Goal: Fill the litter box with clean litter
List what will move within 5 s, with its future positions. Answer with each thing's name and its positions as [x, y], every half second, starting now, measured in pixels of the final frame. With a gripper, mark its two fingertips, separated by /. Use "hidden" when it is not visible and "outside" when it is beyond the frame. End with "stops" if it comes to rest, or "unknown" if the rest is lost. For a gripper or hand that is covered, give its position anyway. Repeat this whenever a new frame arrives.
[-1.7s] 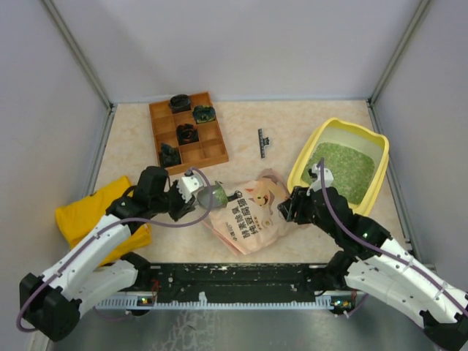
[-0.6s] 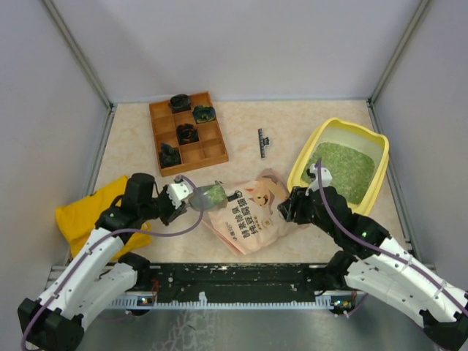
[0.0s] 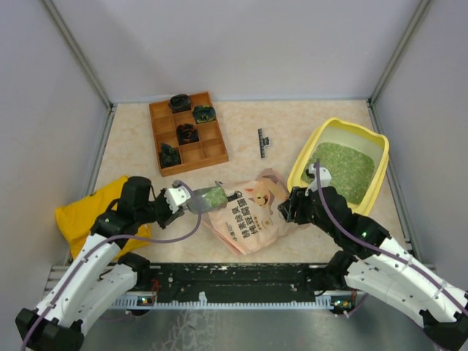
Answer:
metal scoop: [202, 201] [201, 201] [200, 202] [198, 200] [199, 196] [200, 190] [220, 182] [249, 174] [293, 168] [317, 170] [319, 160]
robot's left gripper: [182, 208]/[183, 212] [181, 208]/[183, 212] [179, 210]/[181, 214] [178, 208]/[180, 212] [177, 208]/[179, 212] [180, 200]/[182, 204] [199, 187]/[200, 191] [226, 185]/[227, 189] [279, 166]/[280, 171] [297, 167]/[296, 171] [304, 157]/[302, 160]
robot's right gripper: [280, 206]/[291, 204] [280, 206]/[291, 204] [279, 207]/[290, 205] [278, 207]/[290, 205] [278, 208]/[289, 206] [278, 206]/[289, 204] [290, 187]/[302, 186] [299, 182]/[310, 181] [330, 170]/[341, 170] [352, 171]/[362, 173] [354, 171]/[364, 173]

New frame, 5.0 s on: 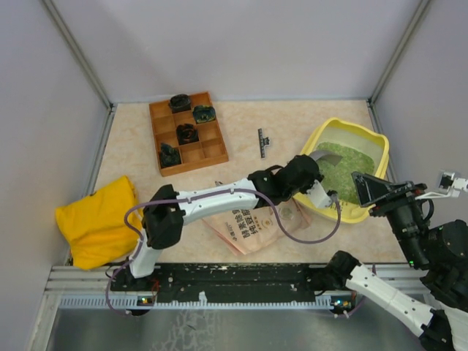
metal scoop: [319, 159] [319, 160] [318, 161] [278, 125] [236, 159] [198, 186] [200, 190] [204, 192] [208, 195] [216, 198] [223, 200]
robot's left gripper: [304, 157]/[302, 160] [307, 160]/[304, 162] [304, 160]/[302, 163] [257, 132]/[259, 136] [214, 166]/[216, 170] [177, 191]/[180, 195] [179, 203]/[181, 207] [186, 202]/[188, 206] [192, 200]/[193, 204] [201, 200]/[202, 204] [210, 199]/[211, 203]
robot's right gripper: [355, 171]/[364, 173] [359, 173]/[368, 174] [360, 173]/[368, 175] [343, 176]/[352, 178] [306, 189]/[317, 189] [293, 192]/[304, 191] [291, 194]/[302, 192] [293, 194]/[303, 192] [292, 194]/[302, 192] [291, 193]/[301, 192] [284, 193]/[294, 192]

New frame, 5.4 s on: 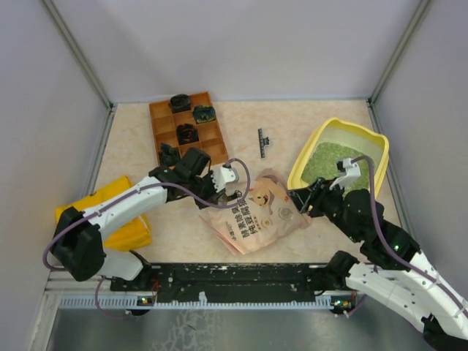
metal scoop: [228, 201] [232, 201] [235, 201] [227, 199] [217, 197] [213, 198] [210, 199] [206, 200] [204, 201] stops
robot's left gripper: [216, 201]/[217, 204] [225, 201]/[226, 205] [225, 203]/[227, 207] [217, 200]/[218, 204] [206, 198]/[207, 202] [196, 202]/[198, 206] [192, 204]/[193, 208] [187, 207]/[189, 211] [184, 208]/[186, 212] stops
robot's right gripper: [289, 191]/[299, 190] [293, 194]/[302, 193] [292, 194]/[302, 194] [292, 194]/[301, 194] [290, 194]/[300, 193] [288, 194]/[297, 193] [283, 195]/[293, 194] [279, 195]/[288, 194] stops

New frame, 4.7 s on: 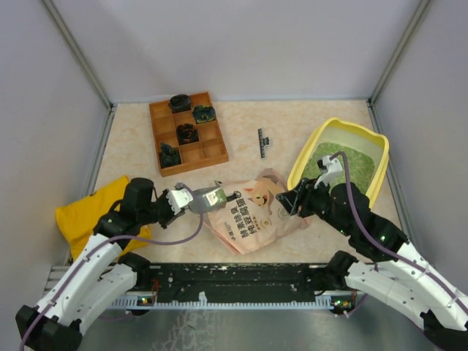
metal scoop: [202, 201] [201, 202] [200, 202] [198, 201] [201, 195] [217, 175] [258, 162] [297, 160] [314, 160] [319, 156] [318, 153]
robot's left gripper: [182, 208]/[184, 211] [181, 209]/[183, 213] [179, 211]/[181, 214] [177, 209]/[179, 213] [178, 206]/[180, 210] [195, 186]/[196, 190] [237, 164]/[238, 169] [280, 162]/[280, 167] [302, 158]/[300, 161] [308, 150]/[305, 153] [307, 149]/[304, 152]
robot's right gripper: [277, 195]/[287, 192] [278, 195]/[288, 193] [277, 195]/[287, 193] [277, 196]/[287, 193] [278, 196]/[287, 194] [286, 186]/[297, 183] [301, 176]/[311, 174] [323, 170]/[332, 169] [340, 162]/[348, 162] stops

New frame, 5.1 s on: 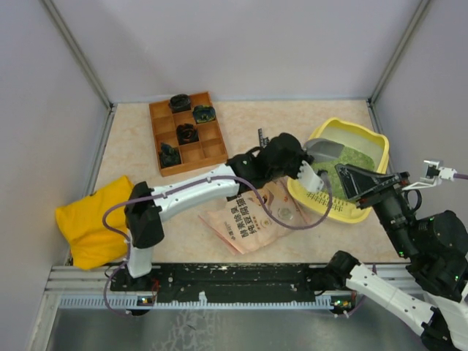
metal scoop: [318, 152] [261, 163] [217, 176] [200, 192] [205, 195] [212, 195] [222, 199] [230, 201] [239, 204] [238, 205] [235, 206]
robot's left gripper: [297, 145]/[296, 149] [239, 152]/[240, 157] [187, 180]/[189, 185] [176, 197]/[177, 201] [183, 198]/[185, 202] [194, 197]/[196, 201] [207, 198]/[208, 202] [219, 205]/[220, 208] [227, 207]/[228, 210] [227, 209]/[229, 213] [223, 208]/[224, 212]
robot's right gripper: [338, 163]/[346, 163] [308, 177]/[317, 176] [292, 185]/[303, 184] [288, 187]/[298, 186] [286, 188]/[296, 186] stops

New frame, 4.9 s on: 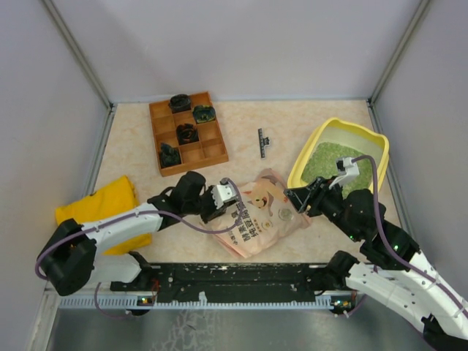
metal scoop: [237, 206] [225, 202] [215, 201] [211, 201] [208, 201] [206, 201] [204, 201] [203, 202] [200, 204] stops
robot's left gripper: [224, 209]/[225, 212] [213, 204]/[214, 208] [201, 202]/[203, 206] [195, 204]/[197, 208] [188, 206]/[190, 209] [185, 206]/[187, 210] [183, 208]/[185, 212] [182, 208]/[183, 212] [179, 211]/[181, 215] stops

